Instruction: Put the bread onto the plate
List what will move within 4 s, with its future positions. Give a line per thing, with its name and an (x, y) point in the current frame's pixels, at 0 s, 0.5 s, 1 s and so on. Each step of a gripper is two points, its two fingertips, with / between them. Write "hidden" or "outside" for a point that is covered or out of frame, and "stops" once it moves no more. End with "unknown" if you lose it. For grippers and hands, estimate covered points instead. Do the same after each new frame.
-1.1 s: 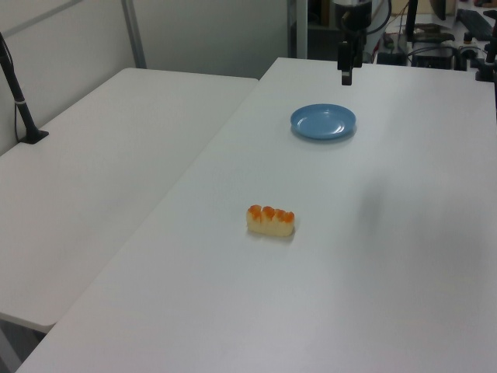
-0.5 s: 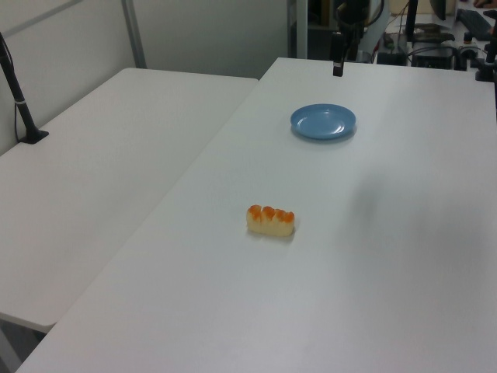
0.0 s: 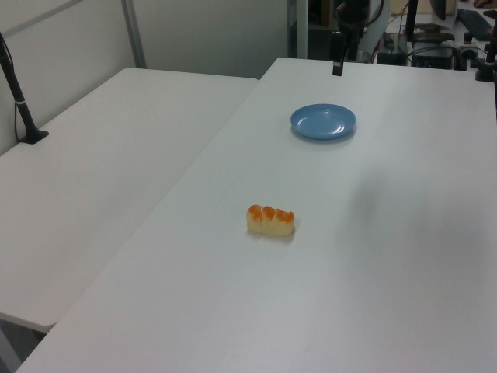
bread loaf: (270, 221) (270, 221) (270, 221) (267, 216) (288, 149) (314, 107) (321, 113) (320, 118) (320, 118)
gripper: (351, 61)/(338, 76) (328, 109)/(320, 126) (286, 191)/(276, 211) (274, 216)/(266, 232) (288, 144)/(283, 155) (326, 90)/(321, 100) (324, 114)/(318, 124) (322, 87)/(310, 100) (347, 57)/(332, 69)

